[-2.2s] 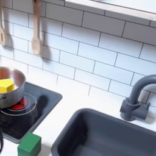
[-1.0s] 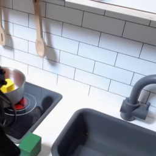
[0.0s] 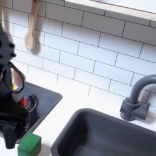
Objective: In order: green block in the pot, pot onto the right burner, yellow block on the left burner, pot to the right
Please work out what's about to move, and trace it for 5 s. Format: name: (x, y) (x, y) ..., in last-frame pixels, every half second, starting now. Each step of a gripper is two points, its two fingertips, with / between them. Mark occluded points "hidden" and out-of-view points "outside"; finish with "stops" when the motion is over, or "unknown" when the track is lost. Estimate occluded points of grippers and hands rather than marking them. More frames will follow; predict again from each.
green block: (29, 146) (29, 146) (29, 146) (29, 146) (29, 146) (29, 146) (29, 146) (27, 147) (24, 148) (20, 139) (16, 123)
gripper: outside/(12, 140) outside/(27, 129) (10, 120)/(36, 128) (21, 126)/(44, 134) (24, 133)/(48, 142) (20, 137)/(44, 145) (18, 145)/(41, 153) (19, 149)/outside (20, 150)/(32, 154) (16, 143)/(28, 147) (12, 120)/(24, 123)

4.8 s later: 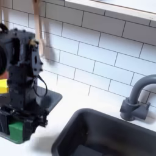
green block: (18, 131) (12, 110) (6, 89) (4, 79) (3, 77) (2, 78) (3, 88) (4, 89) (4, 90) (5, 92) (7, 97)
steel pot: (11, 87) (11, 87) (11, 87) (11, 87) (11, 87) (11, 87) (11, 87) (11, 87) (11, 87) (11, 88) (12, 94)
yellow block: (7, 87) hidden hidden (7, 87) (7, 87) (7, 87) (7, 87) (8, 86) (10, 86) (11, 86) (13, 90)
gripper: (14, 130)/(26, 133) (8, 104)/(21, 107) (2, 87)/(15, 89) outside/(9, 78) outside/(8, 75) outside/(5, 74) outside/(8, 75) outside/(7, 77) outside outside outside

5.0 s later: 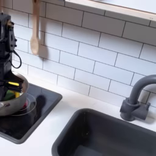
green block: (7, 97) (8, 102) (10, 107) (10, 109) stops
steel pot: (12, 94) (14, 98) (16, 103) (16, 105) stops
yellow block: (13, 90) (15, 95) (18, 99) (19, 101) stops
gripper: outside (2, 102)/(2, 102) (4, 105)/(4, 105) (2, 95)/(11, 97) outside/(21, 94) outside/(22, 95) (2, 90)/(23, 94) (3, 91)/(24, 94) (4, 92)/(25, 95) (4, 92)/(25, 95) (5, 94)/(25, 97)

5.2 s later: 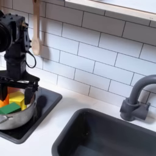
yellow block: (18, 101) (18, 101) (17, 101) (16, 100) (16, 100) (19, 89) (19, 79) hidden hidden hidden hidden
gripper: (5, 95)/(26, 98) (5, 96)/(26, 99) (7, 93)/(25, 96) (8, 92)/(23, 94) (8, 92)/(23, 94) (9, 82)/(24, 84) (12, 69)/(28, 71) (4, 60)/(21, 62) outside/(1, 55) outside outside

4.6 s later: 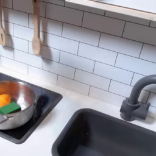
gripper: outside outside outside outside outside outside outside/(4, 66) outside/(8, 74) outside/(10, 83) outside/(8, 88) outside/(8, 92)

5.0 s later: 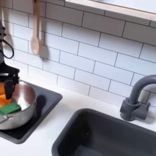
green block: (10, 109) (10, 109) (10, 109) (10, 109) (9, 111) (8, 113) (8, 113) stops
steel pot: (16, 105) (16, 105) (16, 105) (16, 105) (16, 106) (15, 108) (15, 109) stops
orange toy croissant: (5, 101) (5, 101) (5, 101) (5, 101) (5, 102) (5, 103) stops
gripper: outside/(8, 92) outside/(8, 95) outside/(13, 96) outside/(14, 98) outside/(10, 98) outside/(7, 97) outside/(5, 97) outside/(6, 99) outside/(8, 102) outside/(8, 106) outside/(2, 103)

